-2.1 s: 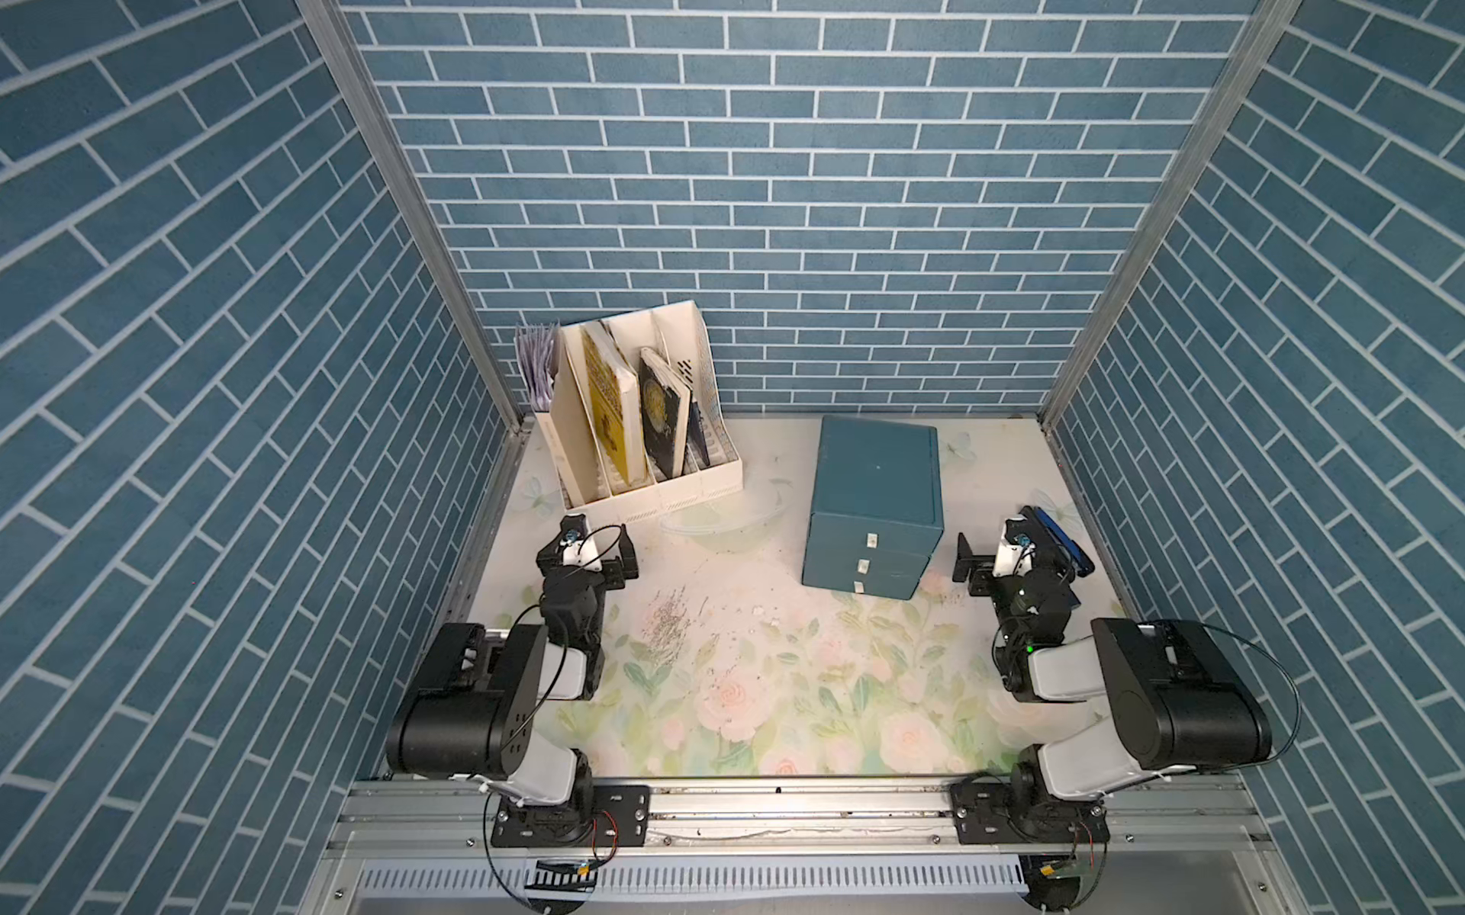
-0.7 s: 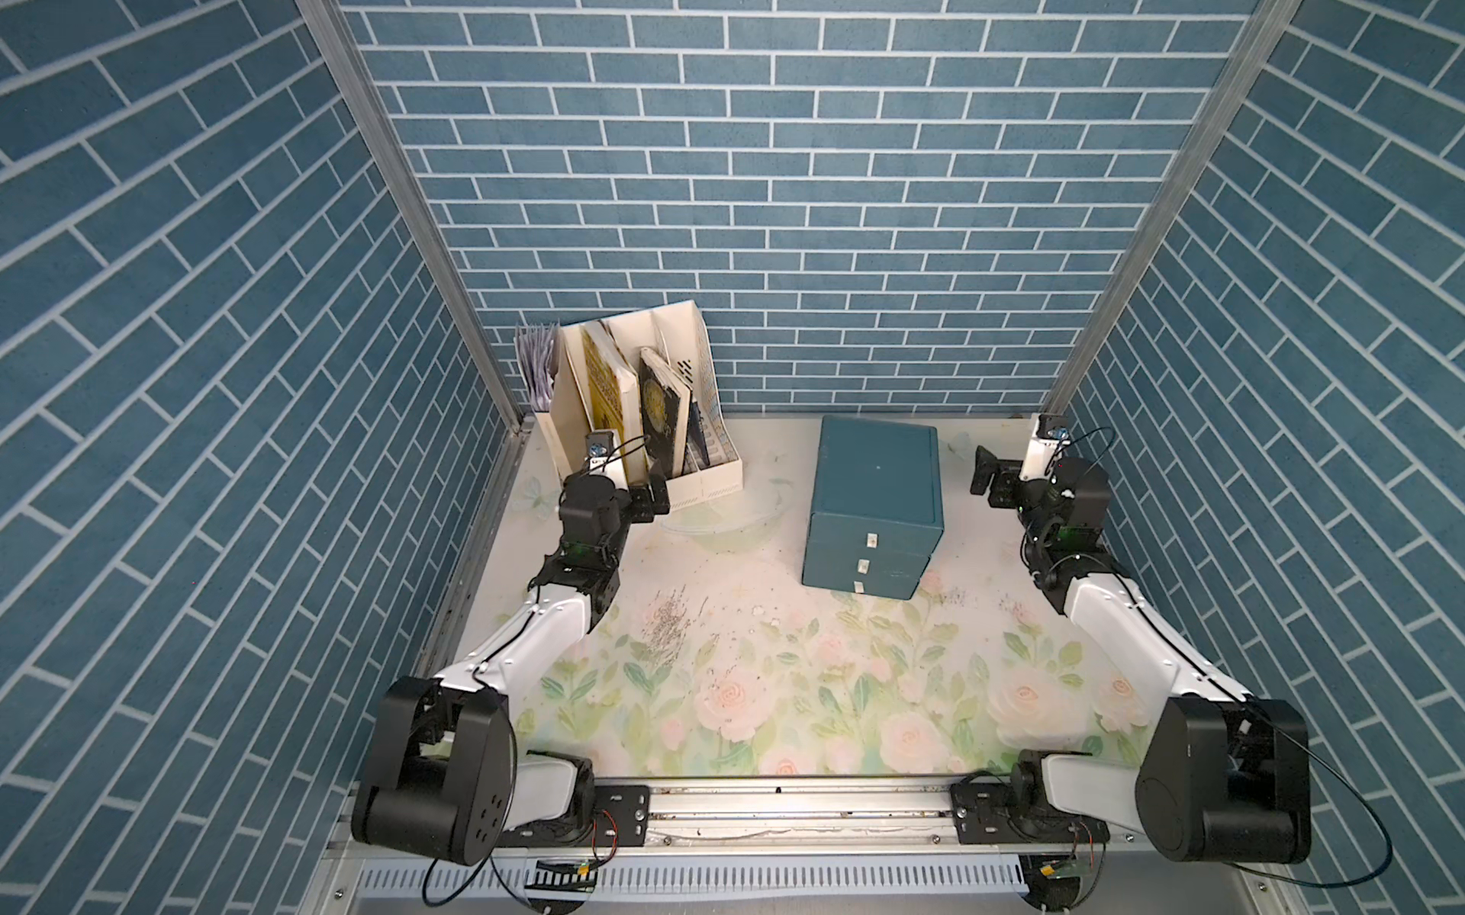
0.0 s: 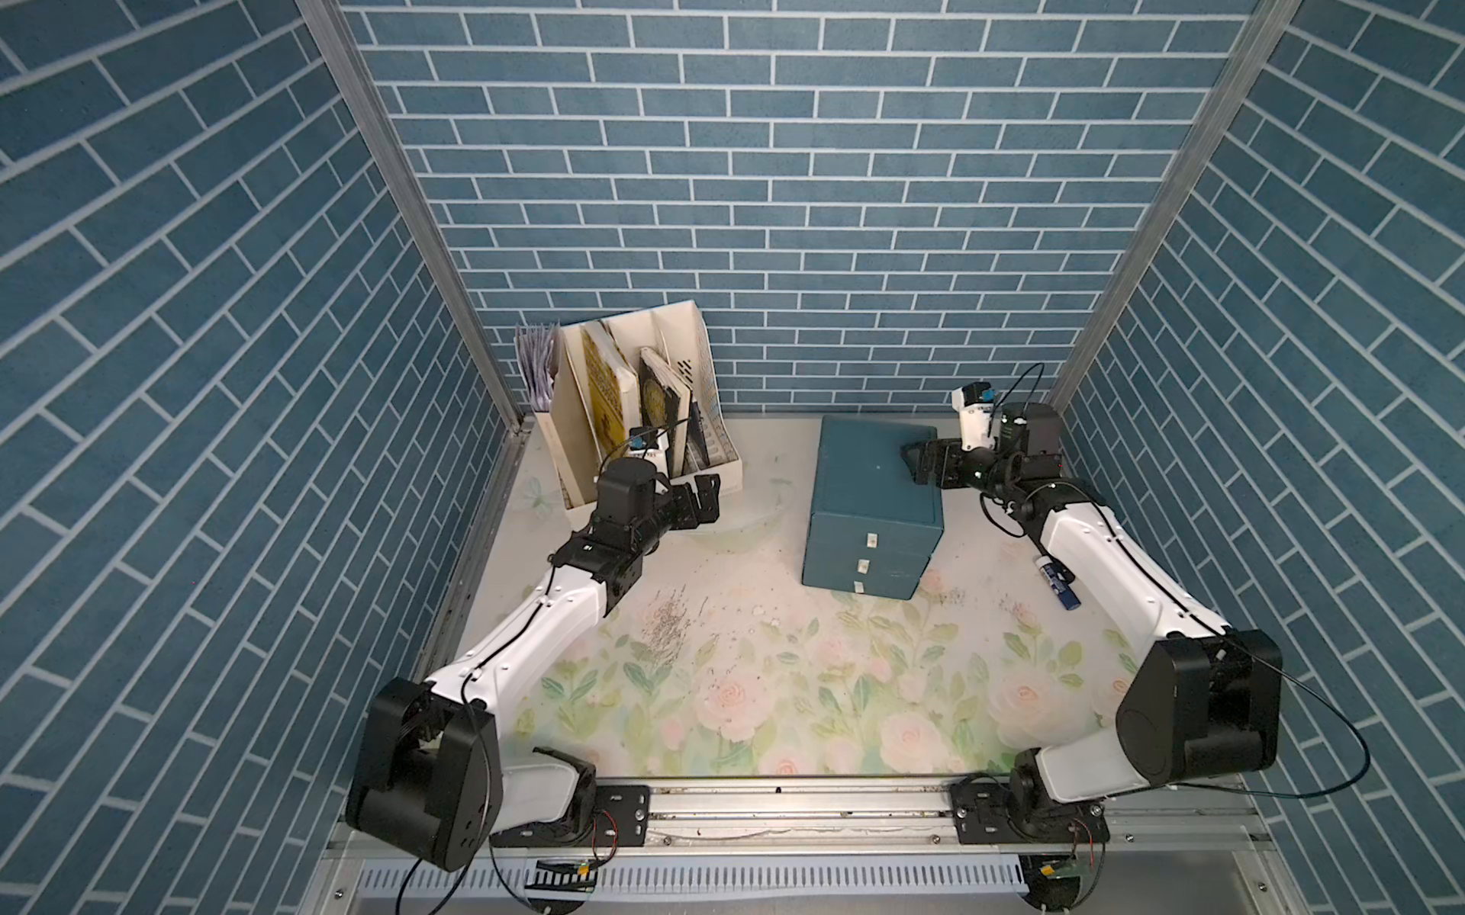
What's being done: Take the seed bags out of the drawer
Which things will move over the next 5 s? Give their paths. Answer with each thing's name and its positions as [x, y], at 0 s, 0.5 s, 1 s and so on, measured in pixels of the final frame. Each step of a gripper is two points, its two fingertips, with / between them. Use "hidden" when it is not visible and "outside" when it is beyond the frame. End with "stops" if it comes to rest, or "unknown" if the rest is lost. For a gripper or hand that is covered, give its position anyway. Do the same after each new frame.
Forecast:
teal drawer cabinet: [872, 503] [854, 503] [814, 508] stops
teal drawer with white tab: [872, 535] [858, 535] [828, 540] [813, 542] stops
teal drawer with white tab: [865, 563] [852, 563] [824, 567] [810, 570] [811, 570] [813, 570] [813, 570] [813, 570] [813, 570] [813, 570] hidden
left gripper: [698, 474]/[719, 480] [707, 487]/[730, 494] [710, 486]/[730, 496] [725, 484]/[743, 497] [744, 478]/[760, 490] [758, 474]/[774, 485] [758, 473]/[774, 484] [761, 476]/[777, 488] [764, 496]/[780, 507] stops
right gripper: [902, 453]/[918, 441] [863, 457]/[879, 444] [816, 454]/[832, 439] [809, 463]/[825, 447] [826, 499]/[839, 483] [821, 551]/[832, 538] [818, 558]/[827, 544] [810, 546]/[819, 536] [809, 544]/[815, 538] [814, 544]/[817, 540] [818, 563]/[820, 559]

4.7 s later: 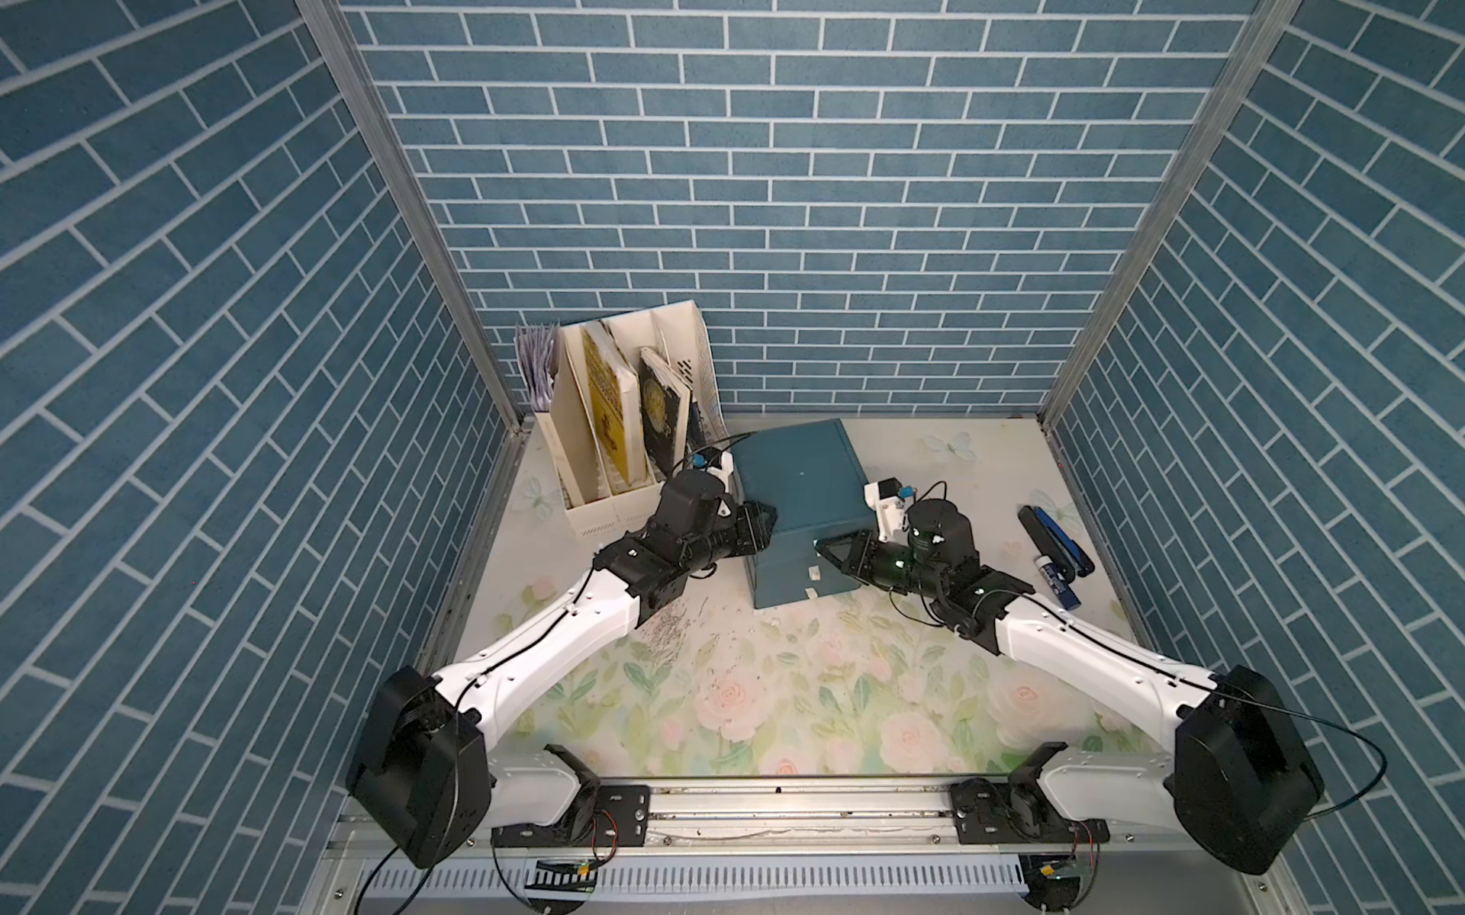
teal drawer with white tab: [815, 542] [819, 551] [823, 561] [829, 574] stops
orange flower seed bag: hidden hidden [798, 546] [803, 566] stops
right gripper: [815, 544]/[817, 540] [820, 573]/[822, 568] [825, 602]/[827, 598] [831, 627]/[834, 622] [833, 632]/[836, 626] [815, 585]/[822, 570] [803, 552]/[813, 533] [808, 558]/[816, 538] [815, 571]/[821, 548] stops

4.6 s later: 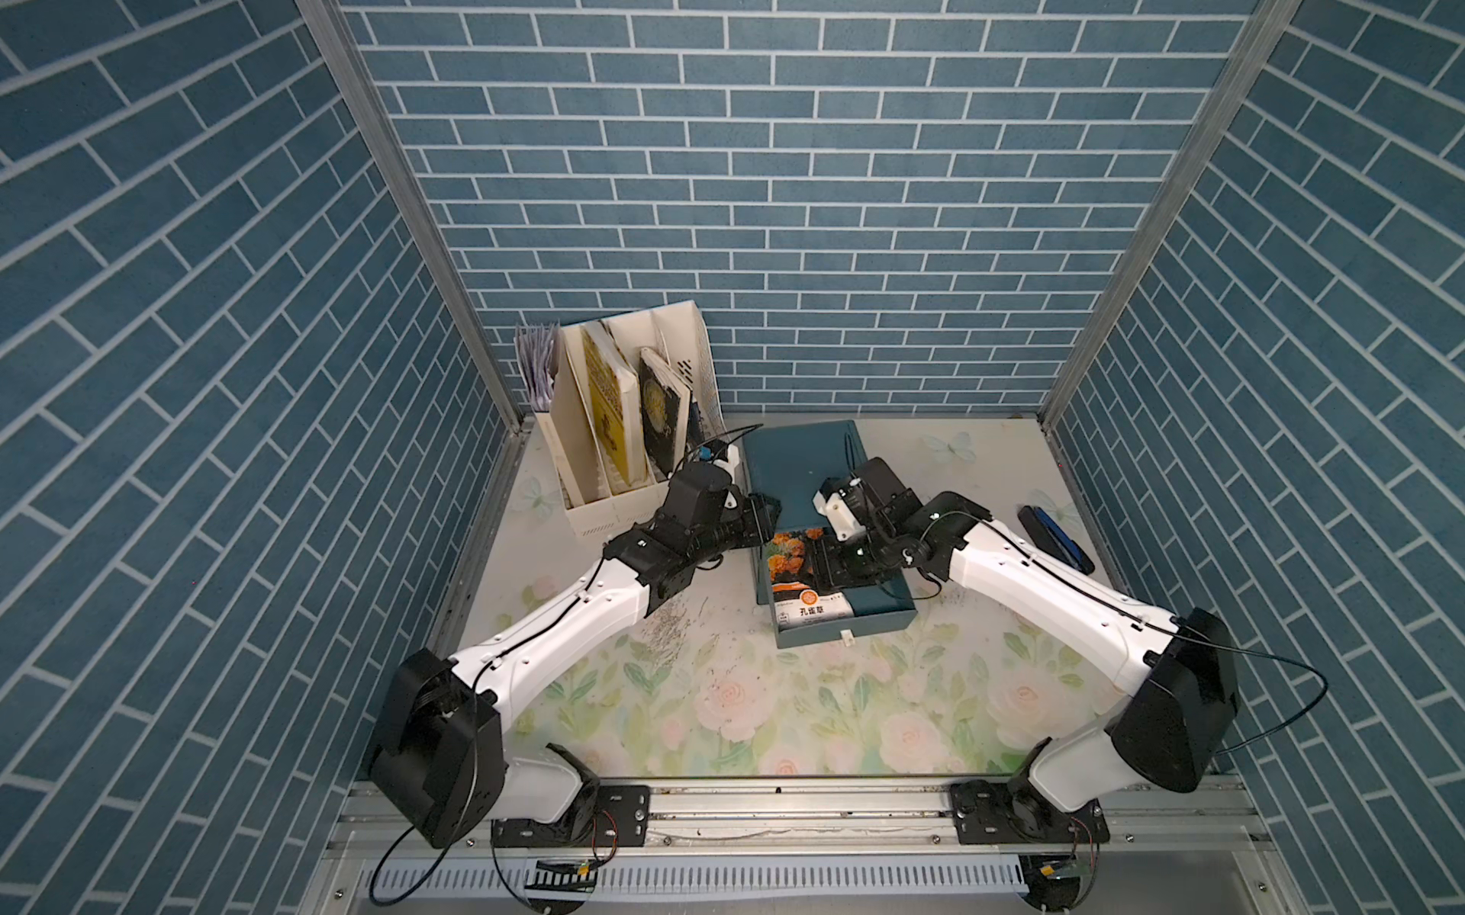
orange flower seed bag: [803, 576] [803, 576] [803, 576] [809, 573] [825, 568] [841, 564] [903, 497] [951, 465] [957, 469] [950, 485] [947, 492]
right gripper: [801, 579]/[808, 556] [809, 572]/[814, 556] [817, 566]/[821, 556] [826, 560]/[828, 554] [846, 560]/[848, 554] [866, 560]/[868, 554] [929, 502]/[931, 495] [975, 466]/[977, 459] [975, 464]/[977, 457] [967, 481]/[969, 474] [963, 490]/[971, 464]

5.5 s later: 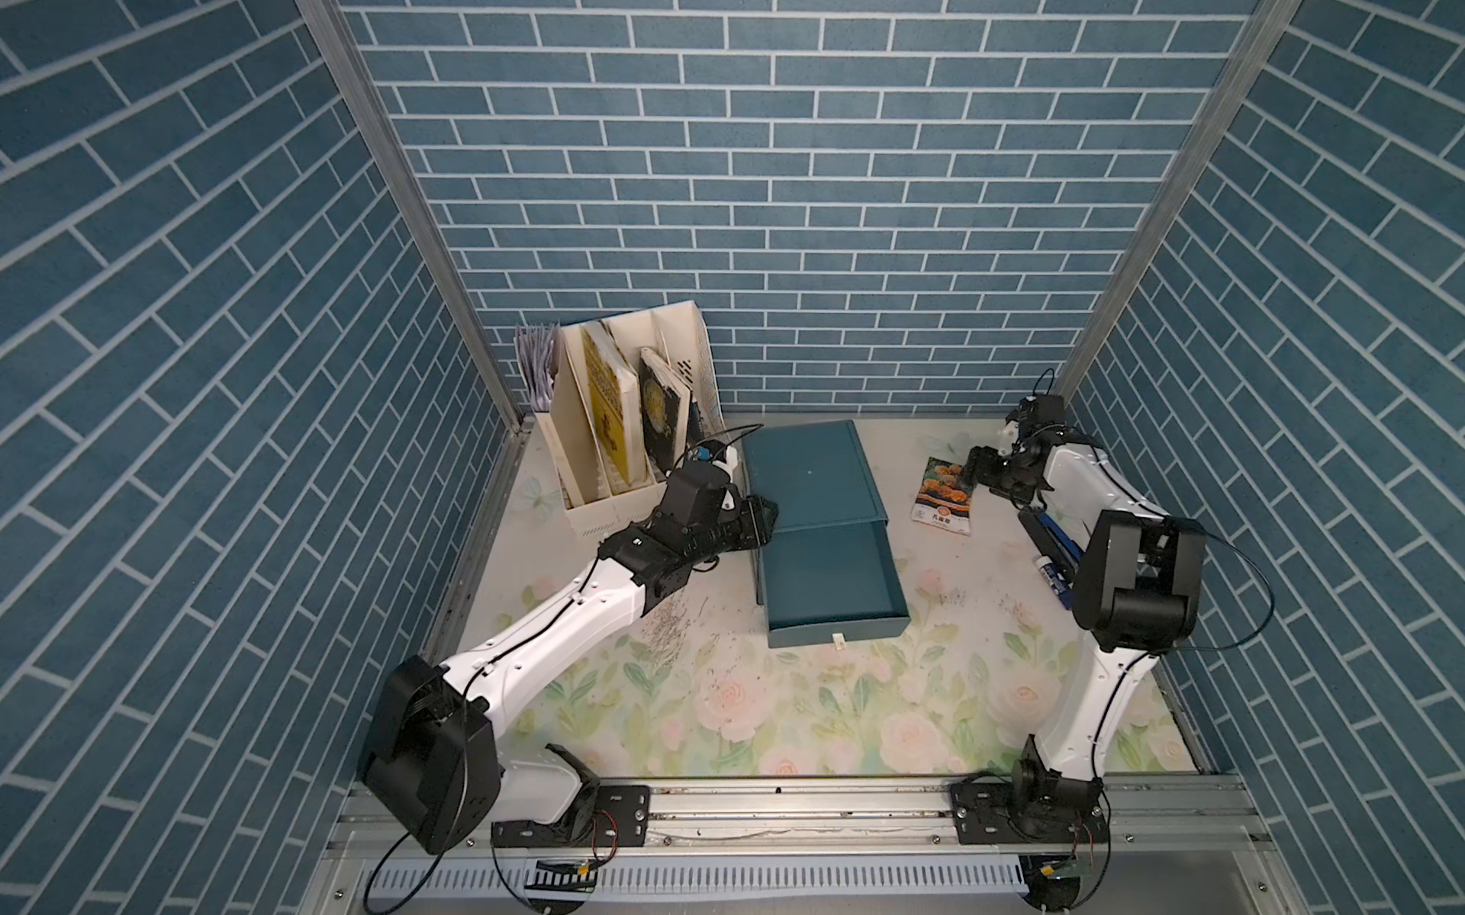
teal drawer with white tab: [831, 581] [831, 581] [831, 581] [831, 581] [831, 581] [831, 581] [831, 580] [829, 574] [826, 562] [823, 550] [822, 540]
right gripper: [961, 480]/[973, 451] [955, 451]/[975, 421] [907, 462]/[929, 437] [865, 522]/[877, 499] [820, 618]/[831, 595] [808, 659]/[820, 636] [812, 649]/[819, 628] [807, 631]/[814, 611] [804, 598]/[811, 578] [805, 570]/[812, 551] [815, 547]/[822, 528]

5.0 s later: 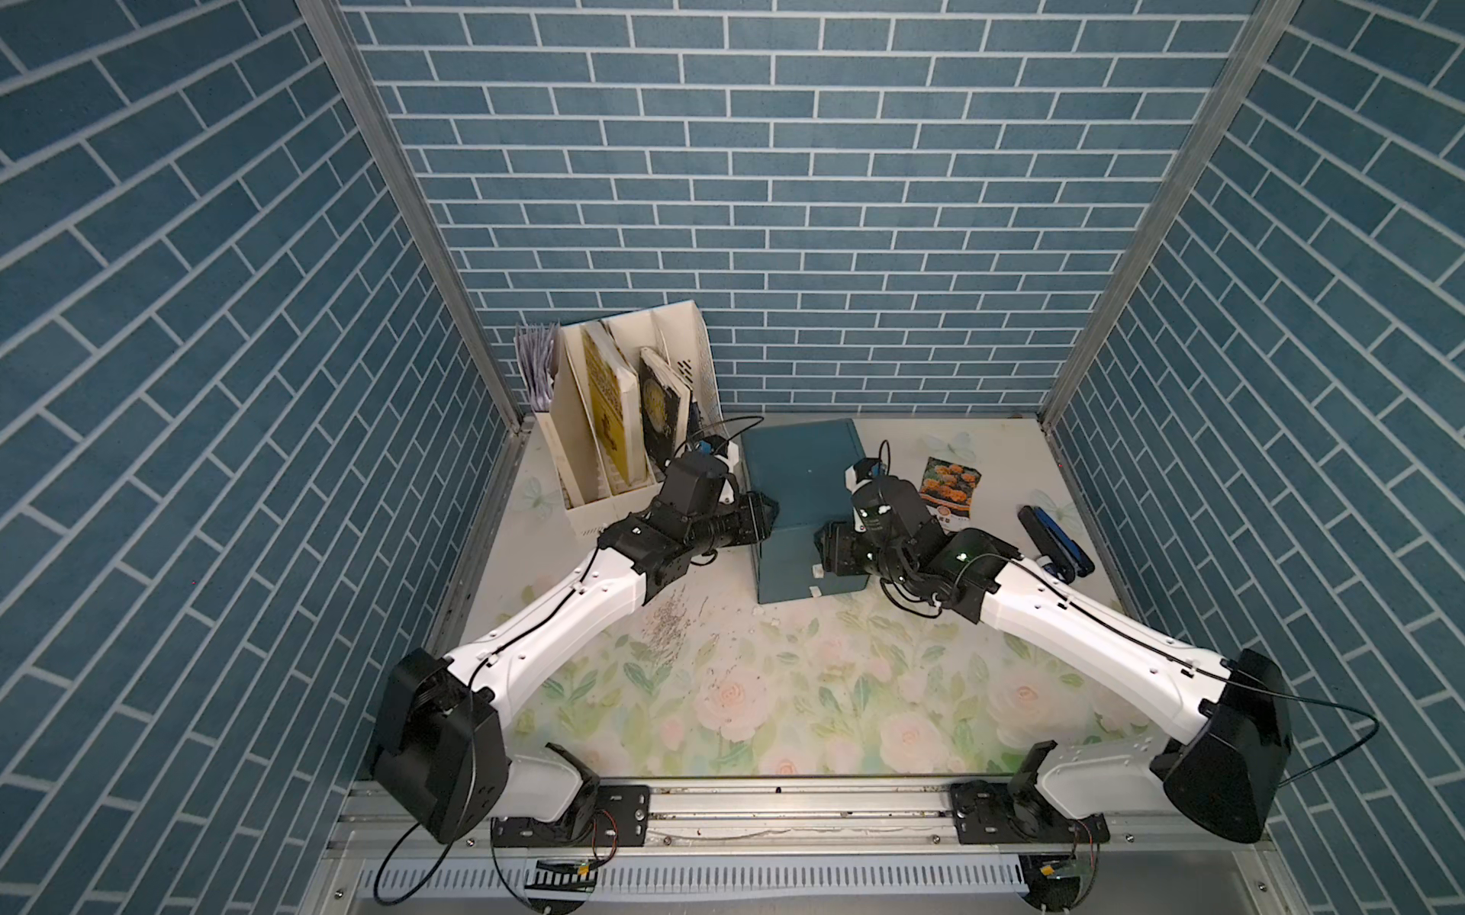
teal drawer with white tab: [817, 567] [822, 558] [822, 558] [822, 558] [822, 558] [822, 555] [822, 552] [823, 555] [828, 563] [834, 578] [839, 590]
pink flower seed bag: hidden hidden hidden hidden hidden hidden hidden hidden [810, 547] [816, 563] [823, 584]
right gripper: [815, 547]/[822, 528] [822, 533]/[831, 515] [815, 567]/[824, 549] [808, 577]/[819, 562] [816, 571]/[824, 560] [818, 564]/[825, 556] [821, 557]/[826, 552] [825, 561]/[830, 556] [835, 586]/[840, 582] [845, 618]/[850, 614] [854, 645]/[859, 640]

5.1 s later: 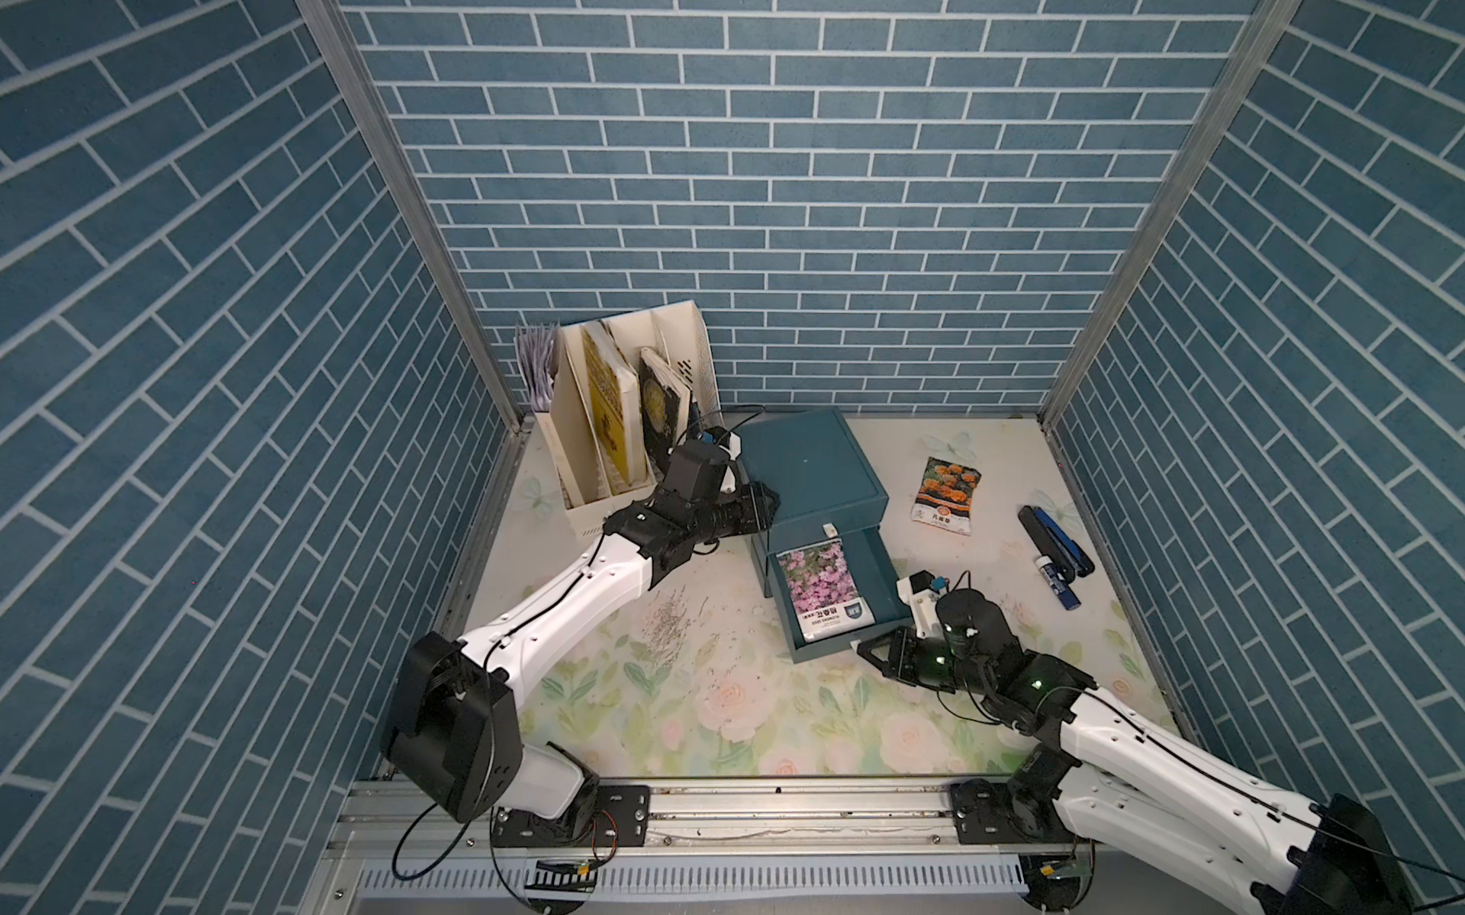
right gripper: [856, 650]/[861, 645] [854, 656]/[862, 643] [847, 639]/[857, 620] [829, 604]/[840, 583] [817, 590]/[829, 567] [817, 592]/[826, 570] [817, 595]/[826, 572] [822, 597]/[829, 579] [827, 599]/[831, 586] [831, 596]/[833, 590] [833, 588]/[835, 581]

